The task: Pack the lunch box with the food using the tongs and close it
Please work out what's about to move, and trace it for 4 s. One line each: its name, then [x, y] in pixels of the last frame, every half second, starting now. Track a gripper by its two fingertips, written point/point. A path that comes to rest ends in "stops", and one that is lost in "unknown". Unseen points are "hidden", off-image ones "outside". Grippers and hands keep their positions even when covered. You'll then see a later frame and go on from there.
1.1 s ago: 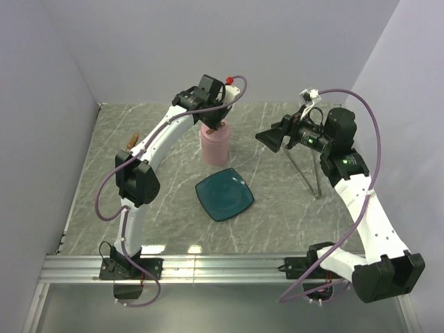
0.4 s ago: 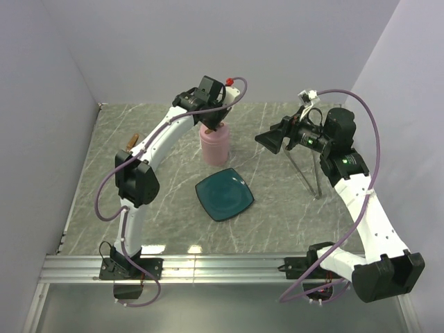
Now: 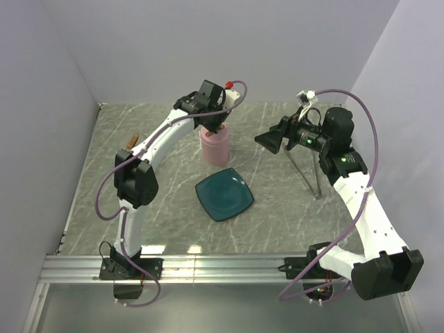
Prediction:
pink lidded canister: [215, 144] [215, 144] [210, 147] [194, 152] [177, 156] [166, 159] stops
robot's left gripper: [218, 129]/[218, 129] [218, 129]/[218, 129] [211, 132]/[211, 132] [194, 137]/[194, 137] [172, 143]/[172, 143] [162, 142]/[164, 143] [154, 134]/[168, 143] [162, 109]/[184, 120] [173, 125]/[193, 134]
robot's right gripper: [256, 137]/[269, 128] [256, 137]/[270, 128] [256, 137]/[270, 129] [256, 138]/[270, 129] [256, 139]/[269, 130] [256, 139]/[269, 130] [256, 141]/[269, 132] [259, 136]/[274, 128] [265, 159]/[283, 154]

